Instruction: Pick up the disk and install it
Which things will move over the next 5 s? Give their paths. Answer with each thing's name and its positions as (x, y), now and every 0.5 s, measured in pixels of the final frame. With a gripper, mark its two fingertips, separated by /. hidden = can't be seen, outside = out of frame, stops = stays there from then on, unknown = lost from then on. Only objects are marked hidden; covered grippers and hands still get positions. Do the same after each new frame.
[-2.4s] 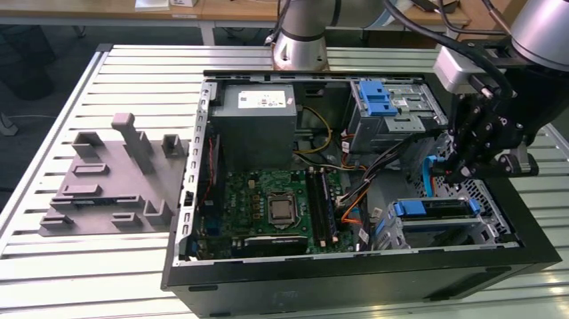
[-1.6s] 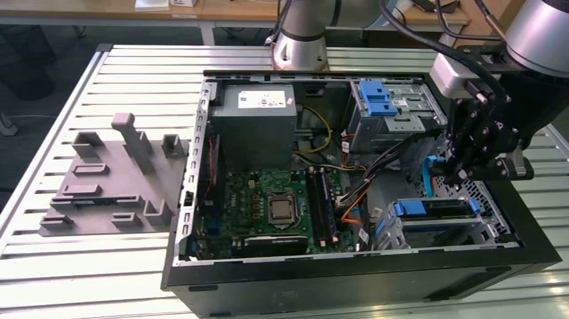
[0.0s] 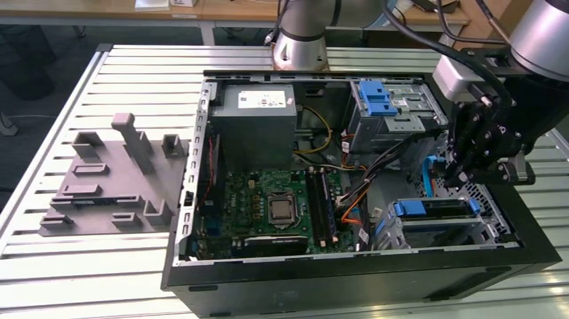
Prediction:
power cable with red wires: (437, 178) (439, 180) (441, 181) (443, 182) (444, 183) (445, 184) stops
gripper: (452, 179)/(454, 183) (452, 180)/(454, 184) (454, 185)/(456, 189) (454, 187)/(456, 191) (454, 187)/(456, 191) (456, 191)/(457, 195) (456, 193)/(458, 197) stops

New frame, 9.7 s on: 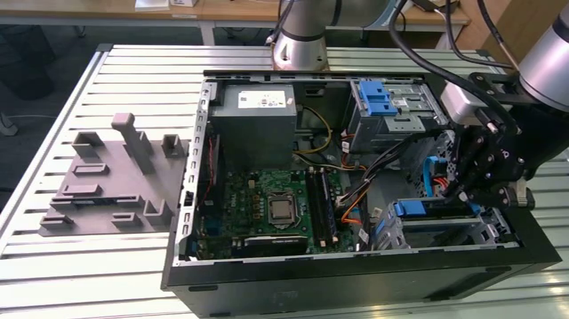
gripper: (452, 198)/(454, 202) (452, 199)/(453, 203) (451, 198)/(453, 203) (453, 193)/(457, 202) (455, 191)/(459, 200) (456, 194)/(458, 197) (457, 195)/(457, 196) (457, 195)/(457, 196) (457, 195)/(457, 196) (458, 195)/(458, 195) (460, 190)/(461, 190)

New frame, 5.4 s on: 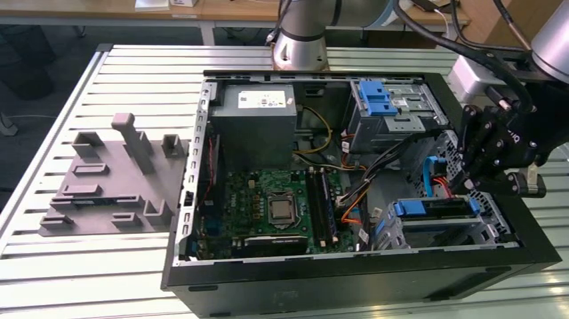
gripper: (458, 189)/(459, 190) (455, 188)/(456, 189) (460, 182)/(460, 183) (460, 179)/(460, 179) (454, 178)/(454, 179) (454, 174)/(454, 174) (454, 169)/(455, 170) (451, 163)/(451, 164) (448, 158)/(448, 159) stops

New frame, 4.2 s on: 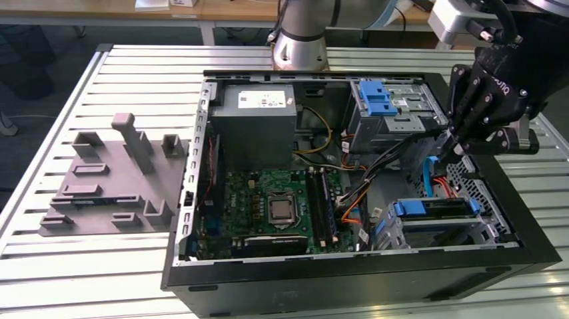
gripper: (448, 158)/(448, 159) (448, 158)/(448, 159) (445, 154)/(449, 163) (442, 151)/(448, 165) (439, 152)/(445, 165) (437, 156)/(443, 169) (437, 161)/(443, 173) (438, 168)/(440, 172) stops

